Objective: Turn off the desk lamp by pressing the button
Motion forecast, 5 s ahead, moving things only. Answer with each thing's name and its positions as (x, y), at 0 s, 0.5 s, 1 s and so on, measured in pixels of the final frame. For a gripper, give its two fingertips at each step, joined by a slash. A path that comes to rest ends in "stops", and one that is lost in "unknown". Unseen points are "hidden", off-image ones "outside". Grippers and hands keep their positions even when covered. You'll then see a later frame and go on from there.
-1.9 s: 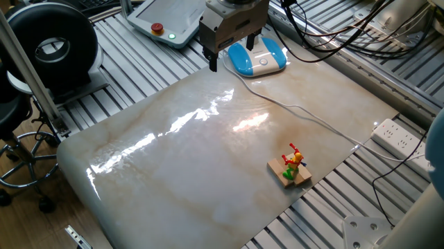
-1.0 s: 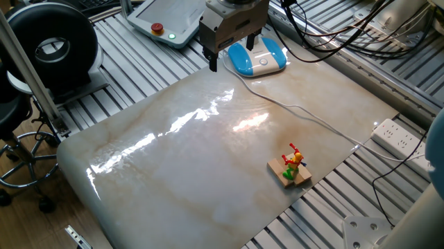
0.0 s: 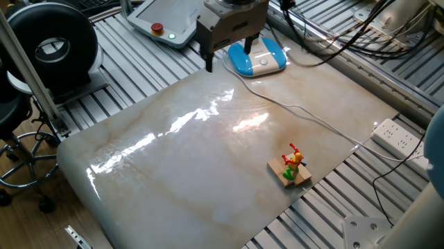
gripper: (226, 60)/(233, 57) (218, 65)/(226, 63) (226, 64)/(234, 61) (229, 63)/(236, 59) (231, 61)/(233, 60) (227, 65)/(240, 57) (225, 67)/(244, 55) (226, 67)/(245, 54) (224, 65)/(238, 57) (217, 60)/(232, 55) (218, 58)/(233, 52)

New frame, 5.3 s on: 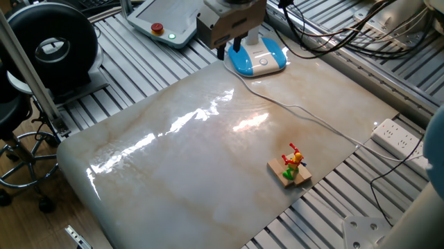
gripper: (221, 56)/(236, 49) (224, 51)/(244, 38) (230, 44)/(248, 31) (237, 36)/(253, 22) (245, 28)/(255, 19) (243, 27)/(254, 19) (237, 32)/(255, 22) (242, 31)/(261, 21) (242, 29)/(262, 18) (244, 27)/(263, 17) (249, 25)/(267, 15)

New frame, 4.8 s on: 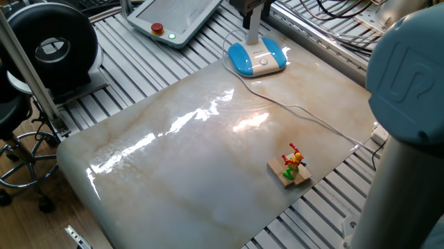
gripper: (247, 26)/(265, 16) (252, 23)/(270, 14) (260, 20)/(277, 11) (260, 20)/(277, 11) (260, 22)/(275, 11) (263, 23)/(277, 12) (266, 26)/(280, 15) (266, 26)/(281, 15) (266, 26)/(281, 15) (263, 27)/(277, 15) (256, 31)/(270, 21)

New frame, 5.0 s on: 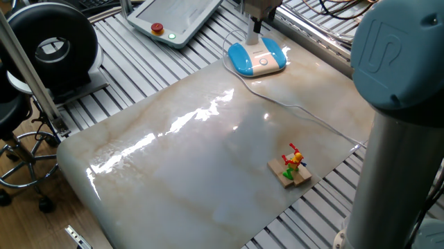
gripper: (257, 30)/(271, 19) (256, 39)/(269, 28) (255, 46)/(268, 35) (254, 50)/(266, 40) (253, 56)/(265, 45) (252, 58)/(265, 47) (256, 58)/(269, 46) (259, 59)/(272, 48) (260, 60)/(273, 49) (257, 62)/(270, 51) (255, 65)/(268, 54)

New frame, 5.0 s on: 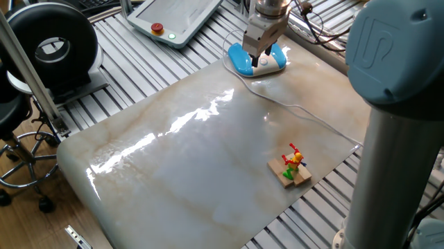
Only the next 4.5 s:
gripper: (255, 65)/(268, 54) (252, 67)/(265, 57) (250, 69)/(263, 58) (250, 73)/(263, 63) (253, 76)/(265, 66) (255, 72)/(266, 61) (249, 66)/(264, 56) (237, 65)/(256, 59) (233, 65)/(253, 60) (233, 66)/(253, 60)

